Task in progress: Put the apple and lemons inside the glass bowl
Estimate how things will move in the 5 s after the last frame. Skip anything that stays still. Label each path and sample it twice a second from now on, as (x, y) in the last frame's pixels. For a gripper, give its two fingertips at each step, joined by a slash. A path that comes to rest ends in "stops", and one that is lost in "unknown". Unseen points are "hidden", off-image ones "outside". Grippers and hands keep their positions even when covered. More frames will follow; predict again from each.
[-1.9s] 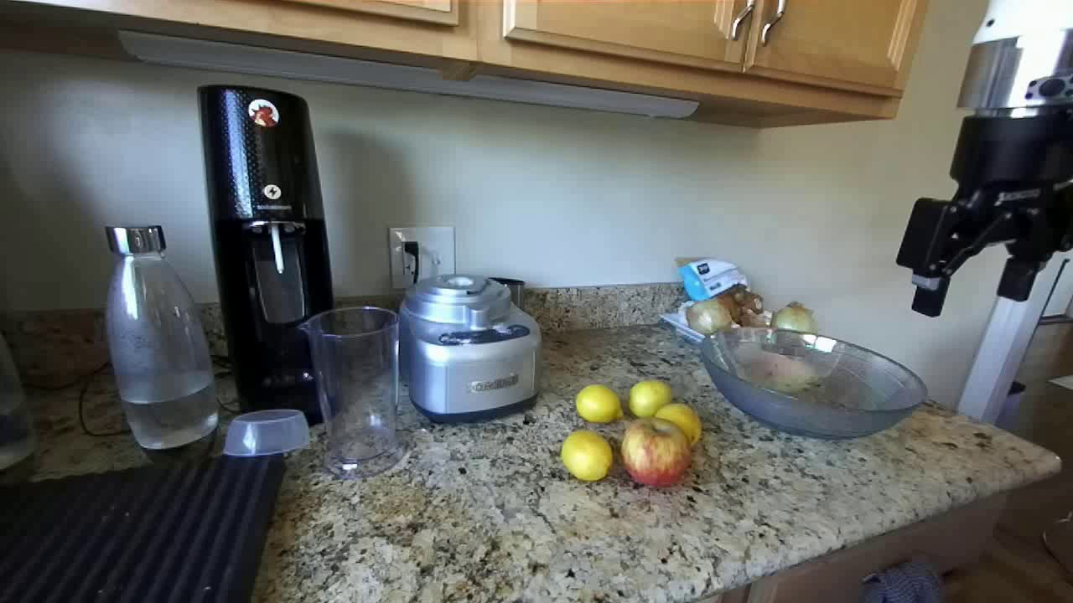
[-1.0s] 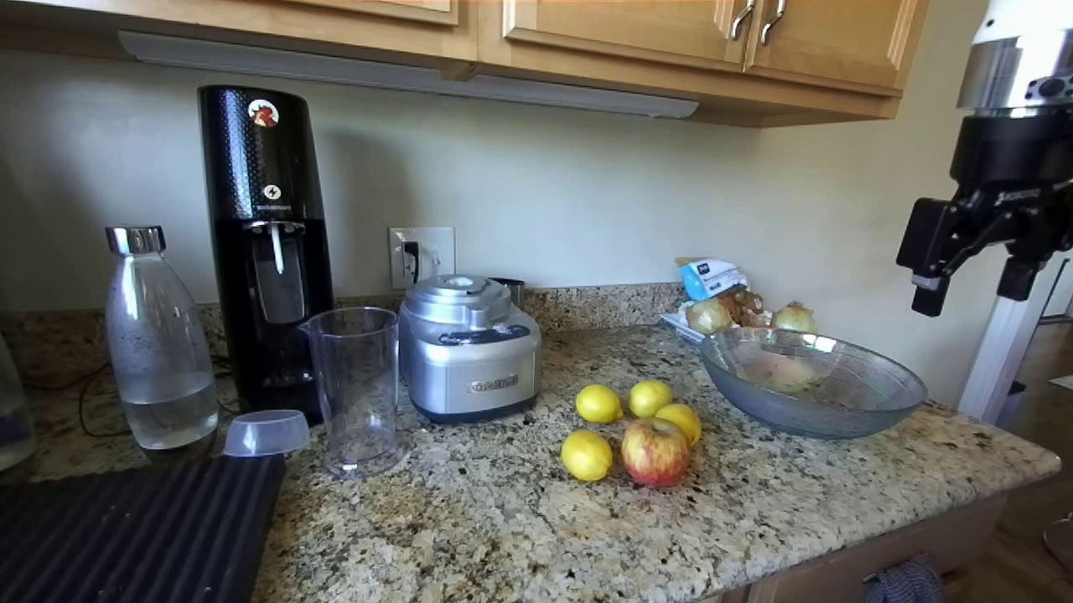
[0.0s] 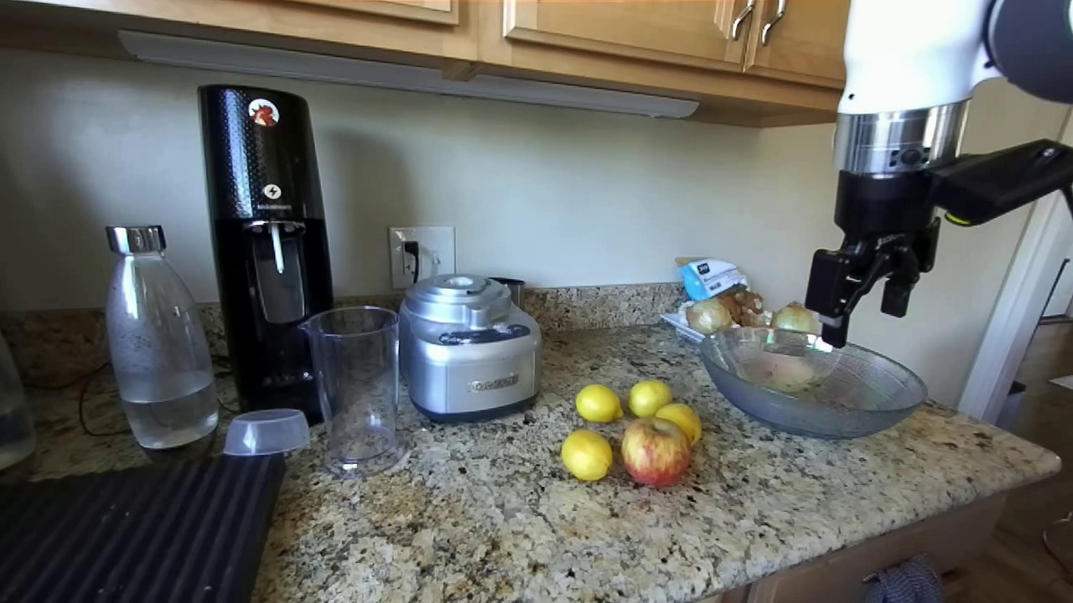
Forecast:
gripper: (889, 312)/(835, 340) (795, 336)/(751, 361) (756, 357)/(718, 385) (749, 358)/(719, 390) (704, 373)/(699, 413) (650, 406)/(661, 446) (632, 413)/(651, 454) (634, 420)/(657, 461) (639, 424)/(662, 466) (650, 440)/(674, 482) (647, 445)/(665, 484)

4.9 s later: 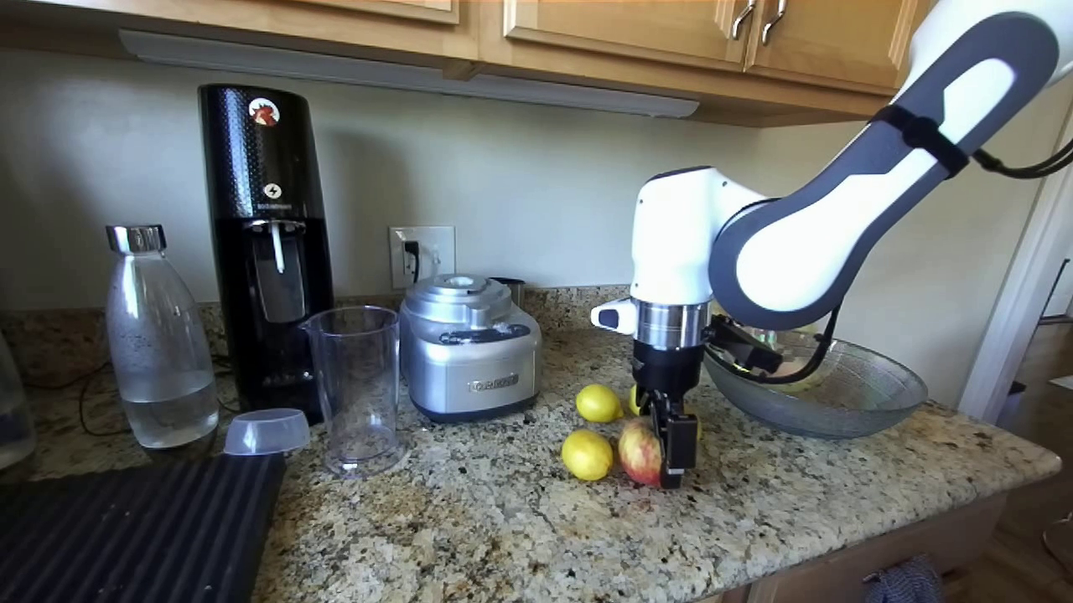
red and yellow apple: (652, 451) (644, 417) (661, 363) (708, 321) (733, 312) (758, 314) (783, 317) (790, 341) (791, 373) (786, 387) (783, 389)
gripper: (649, 447)/(668, 486) (641, 419)/(653, 457) (663, 362)/(663, 395) (715, 321)/(704, 351) (750, 311)/(727, 339) (755, 314)/(731, 342) (796, 315)/(766, 336) (809, 357)/(776, 374) (804, 389)/(772, 406) (803, 371)/(769, 389) (806, 320)/(773, 341)

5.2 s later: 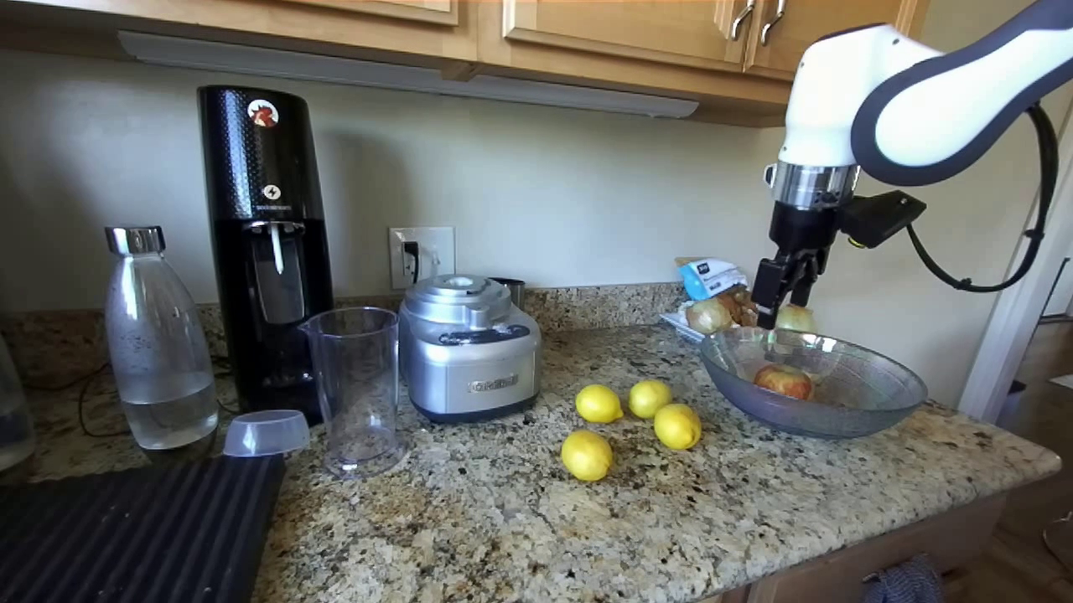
gripper: (796, 305)/(767, 326) (766, 309)/(741, 335) (736, 344)/(714, 374) (701, 366)/(679, 398) (682, 360)/(654, 391) (681, 363)/(652, 392) (648, 384)/(605, 407) (631, 418)/(583, 439) (614, 434)/(564, 453) (605, 449)/(556, 468) (593, 459)/(561, 469)

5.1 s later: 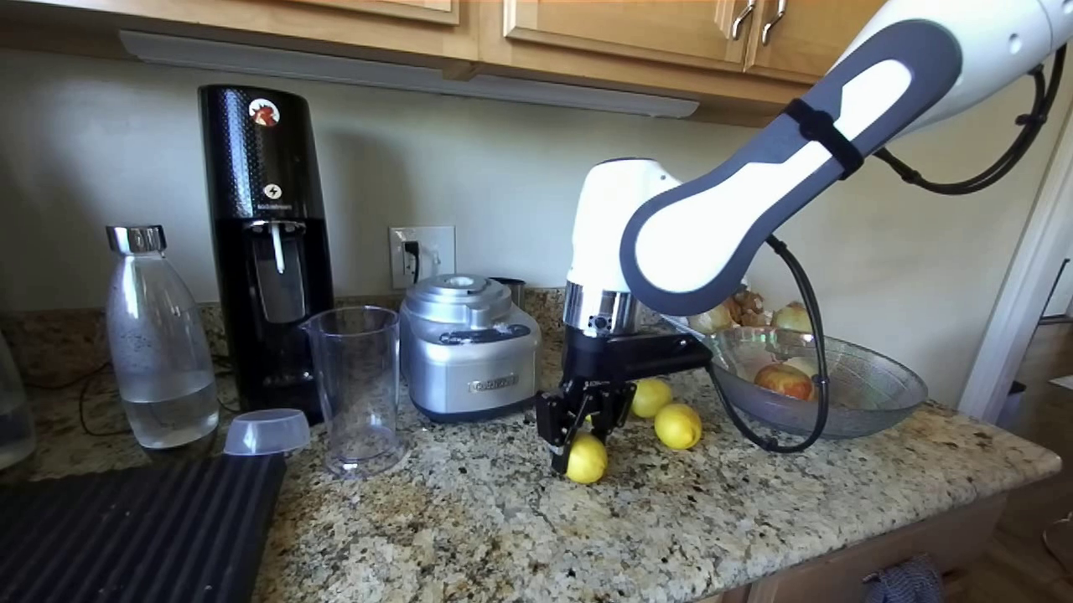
yellow lemon: (582, 457) (576, 418) (637, 338) (682, 315) (709, 319) (732, 331) (755, 343) (751, 355) (743, 366) stops
gripper: (592, 459)/(561, 469) (581, 422)/(552, 427) (640, 345)/(614, 348) (692, 314)/(668, 318) (695, 317)/(672, 321) (735, 308)/(711, 311) (768, 341)/(741, 345) (759, 365)/(731, 368) (771, 356)/(725, 362) (758, 329)/(709, 333) (736, 321)/(689, 327)

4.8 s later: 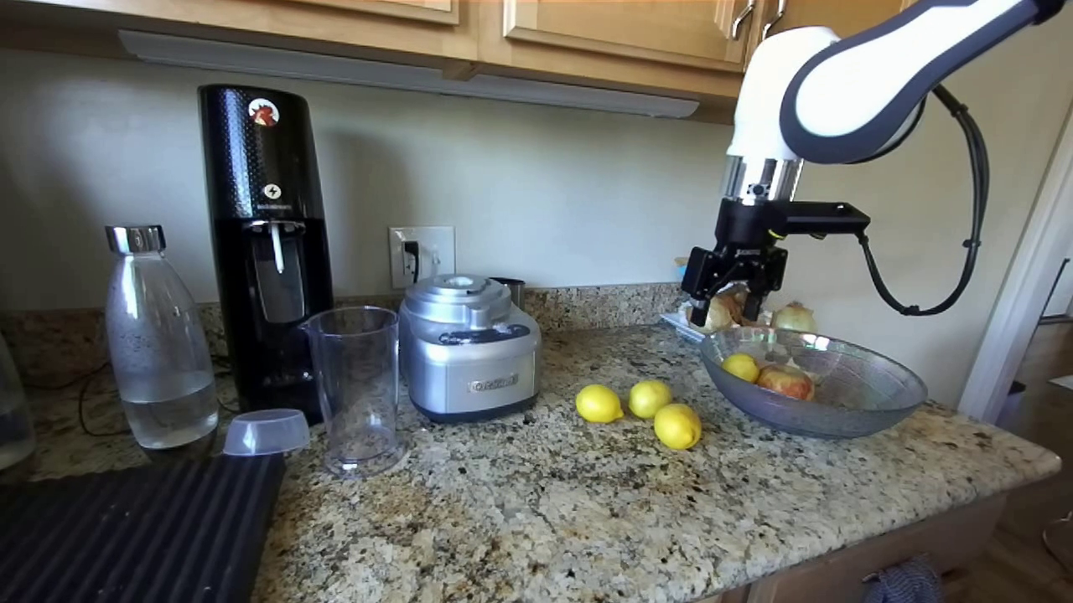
yellow lemon: (677, 425) (677, 425) (677, 425) (677, 425) (677, 425) (677, 426) (678, 427) (679, 427) (682, 406) (690, 353) (699, 300)
gripper: (747, 319)/(700, 324) (721, 336)/(674, 345) (702, 374)/(645, 382) (704, 391)/(645, 398) (713, 406)/(654, 415) (714, 416)/(655, 427) (716, 425)/(658, 438) (711, 430)/(655, 443) (699, 436)/(660, 445) (685, 413)/(649, 419) (701, 317)/(666, 318)

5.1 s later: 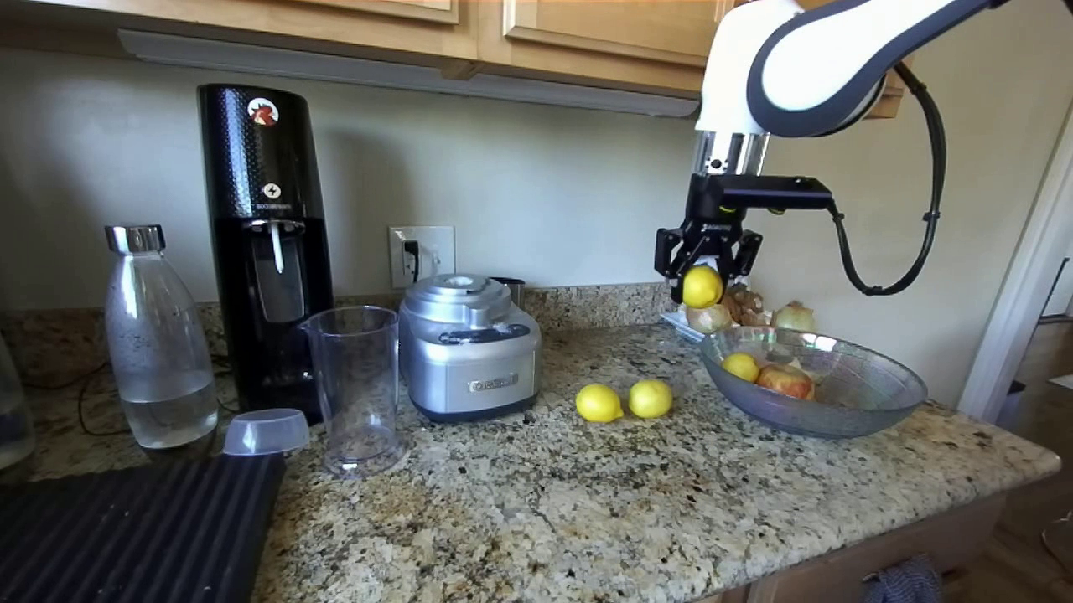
yellow lemon: (701, 286) (737, 315) (773, 343) (778, 363) (789, 400) (818, 407) stops
gripper: (714, 302)/(679, 302) (764, 315)/(728, 315) (790, 356)/(753, 358) (798, 372)/(755, 375) (805, 366)/(747, 371) (777, 334)/(721, 336) (732, 317)/(680, 322) (697, 340)/(663, 356) (676, 357)/(666, 386) (651, 366)/(651, 397) (650, 378)/(657, 409)

